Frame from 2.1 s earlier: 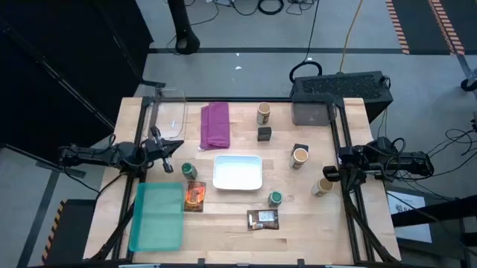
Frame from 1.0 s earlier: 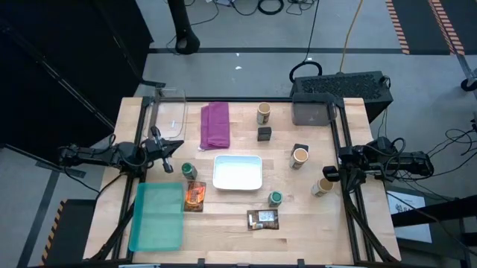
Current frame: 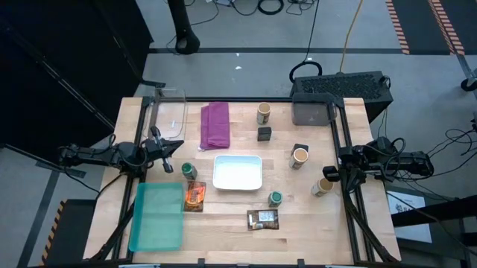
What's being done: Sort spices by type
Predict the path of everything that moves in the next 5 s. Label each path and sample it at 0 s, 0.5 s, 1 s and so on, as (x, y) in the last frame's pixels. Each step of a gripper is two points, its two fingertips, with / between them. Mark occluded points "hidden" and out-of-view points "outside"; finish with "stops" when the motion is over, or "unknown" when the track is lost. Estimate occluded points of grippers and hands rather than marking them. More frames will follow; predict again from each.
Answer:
robot's left gripper: (184, 142)/(184, 142) (184, 142)/(184, 142) (184, 142)/(184, 142) (184, 142)/(184, 142) (184, 142)/(184, 142) (184, 142)/(184, 142) (184, 142)/(184, 142) (184, 142)/(184, 142) (183, 141)/(183, 141) (174, 132)/(174, 133) (173, 132)/(173, 132)

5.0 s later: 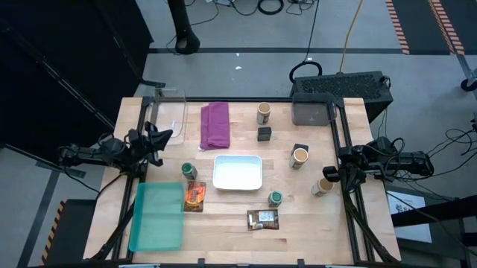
robot's left gripper: (173, 132)/(173, 132) (173, 132)/(173, 132) (173, 132)/(173, 132) (173, 132)/(173, 132) (173, 132)/(173, 132) (173, 131)/(173, 131) (173, 131)/(173, 131) (171, 131)/(171, 131) (176, 134)/(176, 134) (189, 143)/(189, 143) (201, 144)/(201, 144)
robot's right gripper: (345, 190)/(345, 190) (344, 189)/(344, 189) (342, 187)/(341, 187) (324, 163)/(324, 163) (305, 147)/(305, 147) (291, 149)/(290, 149) (278, 148)/(278, 148) (269, 121)/(269, 120) (275, 135)/(275, 134) stops

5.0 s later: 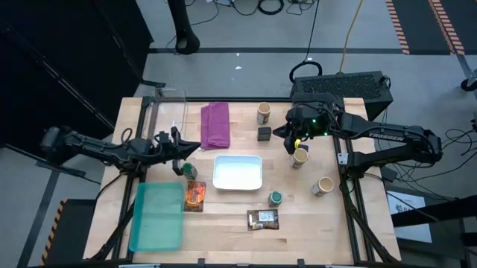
robot's left gripper: (201, 144)/(201, 144) (202, 135)/(202, 135) (203, 128)/(203, 128) (201, 126)/(201, 126) stops
robot's right gripper: (272, 132)/(272, 132) (267, 135)/(268, 134) (267, 132)/(267, 131) (266, 135)/(266, 135) (265, 134)/(266, 126) (267, 132)/(269, 120) stops

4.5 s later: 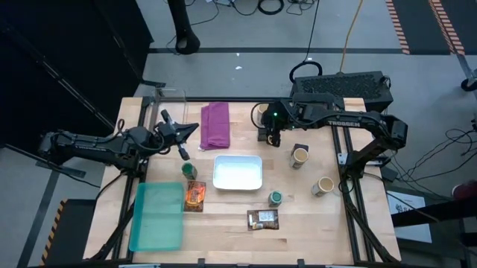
small black spice box: (264, 134) (264, 134) (264, 134) (264, 134) (264, 134) (269, 128) (288, 108) (301, 102) (300, 106) (300, 110) (303, 112)
robot's right gripper: (263, 131)/(266, 119) (264, 132)/(266, 120) (263, 134)/(265, 123) (264, 137)/(265, 126) (265, 136)/(265, 132) (270, 132)/(271, 128) (297, 103)/(301, 100) (313, 102)/(318, 102) (304, 102)/(308, 102) (302, 103)/(308, 102) (301, 99)/(308, 98)

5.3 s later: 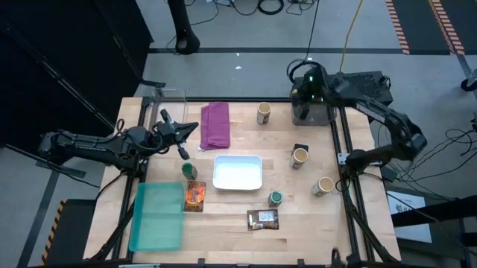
robot's left gripper: (199, 123)/(199, 123) (215, 132)/(215, 132) (241, 133)/(241, 134) (253, 116)/(253, 116) (260, 100)/(260, 100) (261, 90)/(261, 90) (262, 94)/(266, 101) (262, 96)/(268, 106) (265, 101)/(271, 112) stops
robot's right gripper: (298, 96)/(304, 93) (277, 143)/(279, 136) (280, 160)/(281, 152) (286, 152)/(288, 144) (286, 150)/(289, 142) (287, 146)/(290, 138) stops

